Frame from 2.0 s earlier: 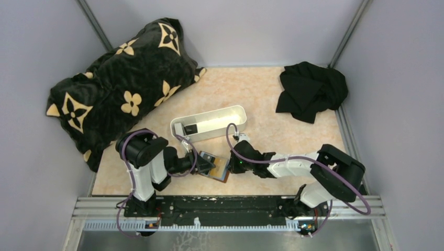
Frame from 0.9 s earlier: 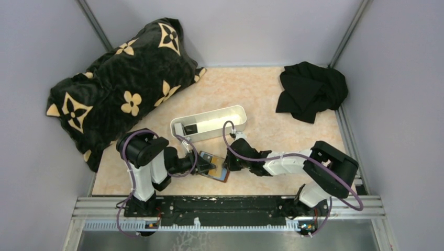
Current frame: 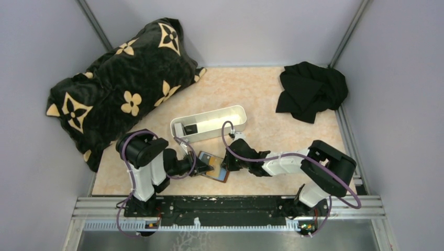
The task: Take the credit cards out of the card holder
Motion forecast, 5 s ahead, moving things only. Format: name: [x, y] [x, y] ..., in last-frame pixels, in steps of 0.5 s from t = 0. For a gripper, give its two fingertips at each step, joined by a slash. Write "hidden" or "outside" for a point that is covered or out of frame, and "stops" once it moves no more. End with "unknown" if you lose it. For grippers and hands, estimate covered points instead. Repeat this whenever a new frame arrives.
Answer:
gold credit card: [214, 166] [214, 166] [213, 165] [211, 163] [206, 157] [202, 155] [202, 148] [203, 143] stops
robot's left gripper: [212, 168]/[213, 167] [209, 163]/[210, 162] [209, 163]/[209, 163] [206, 159]/[206, 159] [201, 149]/[201, 149] [196, 148]/[196, 148] [197, 144]/[197, 144] [197, 138]/[197, 138] stops
robot's right gripper: [221, 165]/[221, 165] [221, 166]/[221, 166] [221, 165]/[221, 165] [220, 165]/[221, 165] [224, 165]/[225, 165] [226, 163]/[228, 163] [218, 143]/[223, 143] [213, 146]/[216, 145] [207, 147]/[210, 146] stops

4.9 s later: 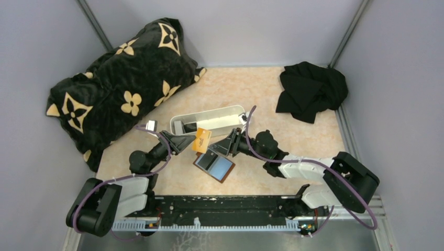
gold credit card: [201, 140] [201, 140] [201, 140] [201, 140] [198, 129] [195, 126] [194, 125] [197, 128] [209, 122] [213, 119] [215, 124]
white oblong tray: [208, 123] [208, 123] [208, 123] [208, 123] [208, 123] [208, 124] [209, 125] [213, 128] [219, 132] stops
robot's left gripper: [195, 136]/[195, 136] [195, 136]/[195, 136] [195, 135]/[195, 135] [195, 135]/[195, 135] [190, 131]/[192, 129] [171, 127]/[182, 120] [166, 133]/[178, 125] [167, 139]/[178, 130] [171, 126]/[183, 117] [182, 113]/[193, 105] [188, 114]/[198, 108]
robot's right gripper: [210, 146]/[213, 144] [202, 141]/[205, 140] [203, 142]/[205, 141] [205, 142]/[205, 142] [199, 122]/[199, 122] [193, 116]/[193, 116] [194, 126]/[194, 126] [195, 129]/[195, 129] [211, 125]/[211, 125] [216, 121]/[216, 121] [215, 124]/[215, 124]

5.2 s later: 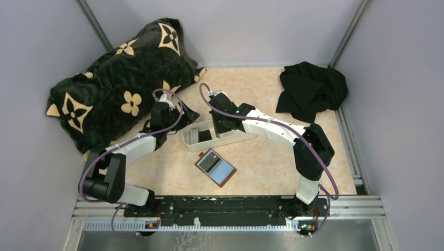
brown card holder with blue sleeves: [216, 167] [216, 169] [216, 171] [216, 171] [216, 171] [217, 172] [217, 174] [216, 174] [220, 171] [225, 168] [228, 166]
gold credit card: [216, 127] [212, 130] [206, 133] [202, 135] [204, 138] [205, 139] stops
black credit card: [210, 162] [210, 164] [211, 165] [211, 165] [211, 165] [211, 166] [212, 167] [210, 168] [214, 168] [219, 166] [221, 165]
robot's left gripper: [188, 121]/[199, 114] [187, 125]/[198, 119] [188, 127]/[198, 121] [187, 127]/[198, 121] [187, 128]/[198, 123] [189, 128]/[200, 124] [195, 125]/[205, 126] [190, 126]/[201, 125] [188, 130]/[199, 128] [199, 143]/[208, 143] [218, 163]/[218, 163]
robot's right gripper: [217, 130]/[217, 130] [214, 132]/[214, 132] [210, 139]/[210, 139] [203, 141]/[203, 141] [199, 139]/[202, 137] [206, 139]/[208, 138] [220, 147]/[221, 147] [208, 184]/[208, 184] [217, 187]/[217, 187] [230, 170]/[230, 170] [235, 176]/[237, 175]

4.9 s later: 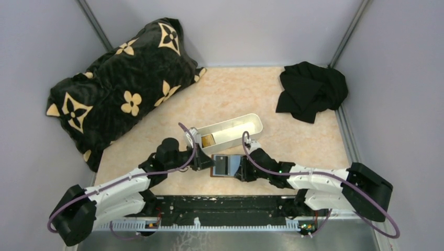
brown card holder with blue sleeves: [228, 166] [229, 165] [231, 164] [231, 164] [230, 164] [227, 165] [224, 165] [220, 165] [221, 165] [223, 162] [222, 159]
black credit card: [221, 165] [222, 164] [224, 164] [224, 163] [222, 163] [218, 162] [215, 163] [213, 162] stops
robot's left gripper: [217, 163]/[217, 163] [216, 175]/[216, 175] [219, 173]/[219, 173] [219, 173]/[219, 173] [219, 173]/[219, 173] [218, 174]/[218, 174] [218, 172]/[218, 172] [212, 163]/[212, 163] [203, 167]/[203, 167] [207, 166]/[207, 166] [207, 165]/[207, 165]
robot's right gripper: [234, 175]/[237, 175] [228, 169]/[230, 169] [230, 167]/[232, 167] [229, 168]/[231, 168] [227, 164]/[229, 164] [221, 164]/[222, 164] [219, 164]/[220, 164] [217, 163]/[218, 163] stops

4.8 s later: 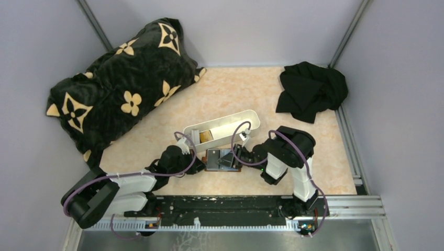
black credit card: [214, 159] [212, 158] [227, 159] [228, 158] [229, 156] [229, 154] [222, 156] [217, 151] [202, 131] [186, 122] [181, 126]
robot's left gripper: [207, 166]/[207, 166] [208, 165]/[208, 165] [208, 166]/[208, 166] [208, 166]/[208, 166] [208, 165]/[208, 165] [210, 154]/[215, 156] [214, 154]/[218, 155] [215, 151]/[215, 151] [207, 132]/[207, 132] [182, 119]/[182, 119] [178, 123]/[178, 123]
robot's right gripper: [216, 161]/[218, 161] [212, 160]/[214, 160] [217, 163]/[218, 163] [224, 165]/[224, 165] [230, 163]/[230, 163] [231, 156]/[231, 156] [223, 163]/[223, 163] [220, 160]/[220, 160] [221, 145]/[224, 144] [203, 128]/[203, 128] [205, 136]/[205, 136]

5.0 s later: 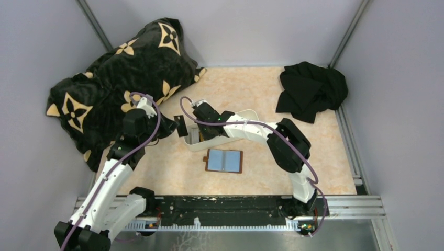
black credit card: [181, 126] [179, 128] [181, 130] [184, 131] [182, 121] [210, 134] [211, 127] [207, 128] [204, 130] [208, 135] [209, 135]
robot's left gripper: [178, 123]/[178, 123] [176, 125]/[176, 125] [176, 127]/[176, 127] [181, 128]/[181, 128] [181, 118]/[181, 118] [209, 130]/[209, 130] [210, 122]/[210, 122] [206, 124]/[206, 124] [198, 131]/[207, 129] [197, 130]/[208, 128] [208, 128]/[219, 128]
robot's right gripper: [205, 137]/[205, 137] [199, 137]/[199, 137] [194, 136]/[194, 136] [208, 134]/[208, 134] [215, 132]/[215, 132] [224, 129]/[224, 129] [233, 126]/[233, 126] [233, 128]/[233, 128] [232, 131]/[232, 131] stops

